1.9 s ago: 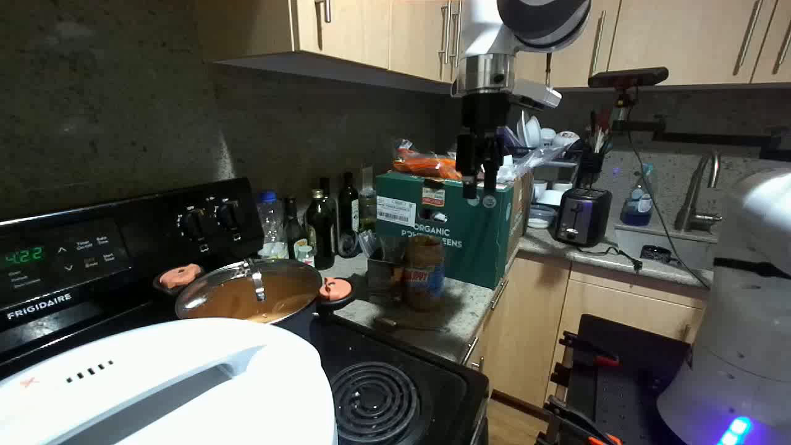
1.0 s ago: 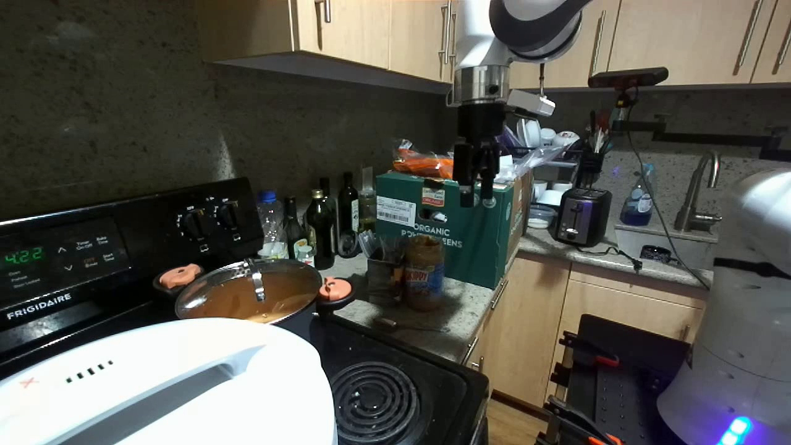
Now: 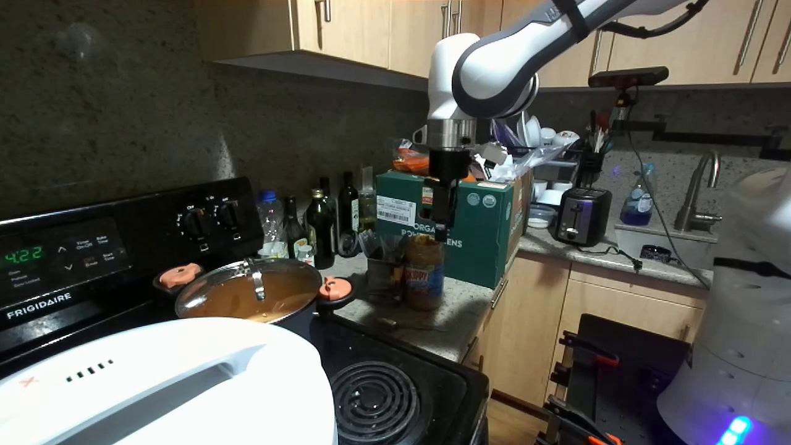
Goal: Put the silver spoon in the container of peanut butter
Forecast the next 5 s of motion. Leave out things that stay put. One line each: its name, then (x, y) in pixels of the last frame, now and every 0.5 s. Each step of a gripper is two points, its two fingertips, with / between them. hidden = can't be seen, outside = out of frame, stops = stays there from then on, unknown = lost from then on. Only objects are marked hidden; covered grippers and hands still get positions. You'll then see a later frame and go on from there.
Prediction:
gripper: (448, 227)/(441, 240) (444, 235)/(440, 249) (439, 246)/(436, 260) (432, 279)/(429, 296) (420, 298)/(415, 318) (422, 303)/(414, 326) (421, 300)/(411, 325) (424, 300)/(413, 326) (431, 295)/(420, 322) (434, 291)/(422, 318) (427, 284)/(416, 311)

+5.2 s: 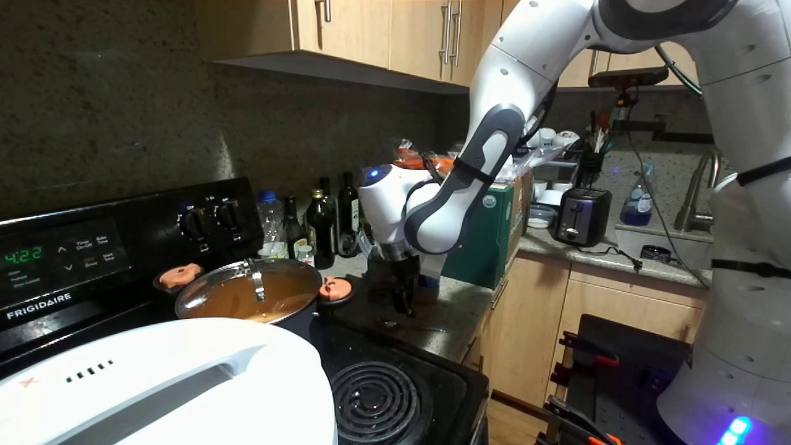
gripper: (423, 287)/(412, 315) (417, 308)/(407, 338) (414, 320)/(406, 342) (407, 334)/(406, 339) (411, 333)/(410, 335) (422, 306)/(421, 308) (416, 298)/(414, 303) (417, 306)/(415, 310) (417, 310)/(414, 319) (421, 307)/(415, 324) (423, 315)/(416, 332)

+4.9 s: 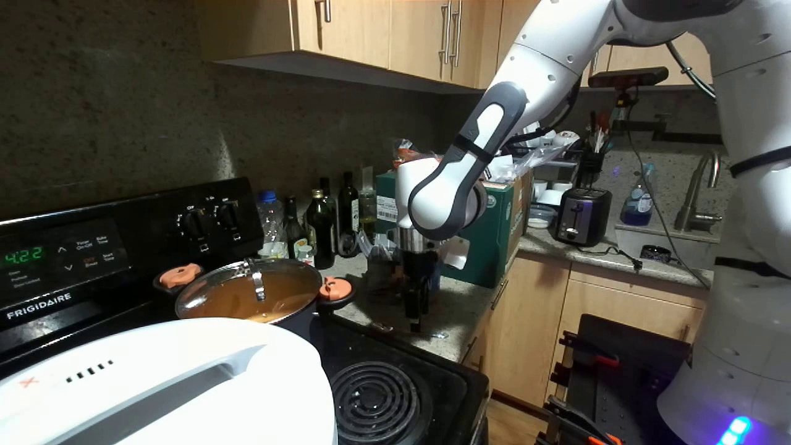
silver spoon: (407, 331) (406, 333) (406, 334) (405, 334) (404, 327) (403, 315) (404, 299) (410, 278) (424, 254) (441, 231) (453, 214)
gripper: (423, 313)/(416, 330) (423, 323)/(416, 341) (422, 332)/(417, 343) (419, 336)/(417, 338) (416, 331)/(415, 334) (415, 318)/(413, 321) (417, 303)/(416, 306) (425, 280)/(424, 283) (437, 256)/(436, 259) (449, 233)/(448, 236) (463, 213)/(462, 215)

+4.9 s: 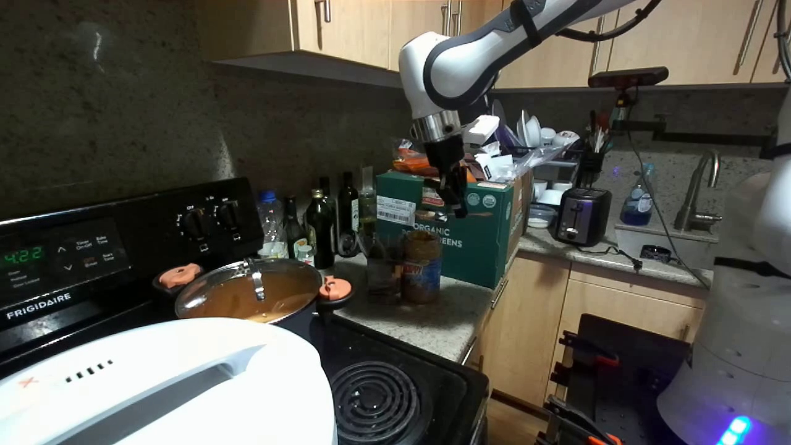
silver spoon: (452, 215) (456, 209) (454, 213) (453, 218) (454, 223) (454, 224) (450, 227) (446, 229) (444, 229) stops
gripper: (462, 215)/(461, 218) (467, 209)/(465, 212) (467, 214)/(465, 217) (464, 219)/(463, 221) (466, 225)/(464, 227) (467, 224)/(465, 226) (462, 227)/(460, 230) (453, 228)/(452, 230) (453, 228)/(451, 230) (453, 227)/(452, 230) (452, 234)/(451, 236)

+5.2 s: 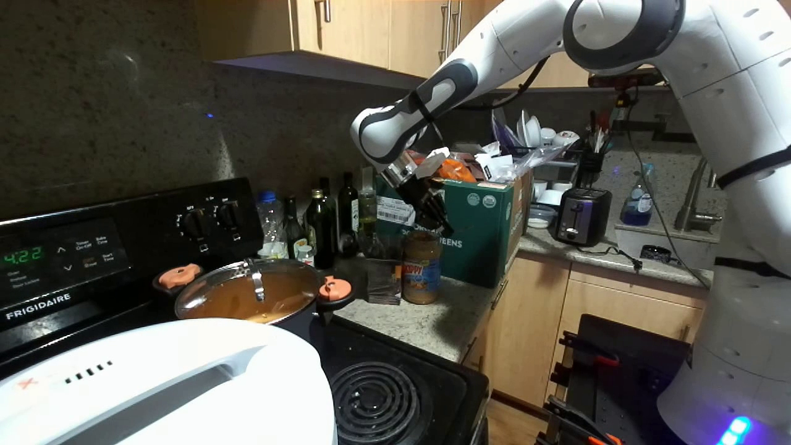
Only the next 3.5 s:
gripper: (450, 235)/(449, 237) (447, 236)/(445, 239) (445, 235)/(442, 241) (439, 221)/(431, 236) (432, 205)/(423, 221) (446, 208)/(438, 224) (459, 221)/(455, 239) (472, 235)/(472, 257)

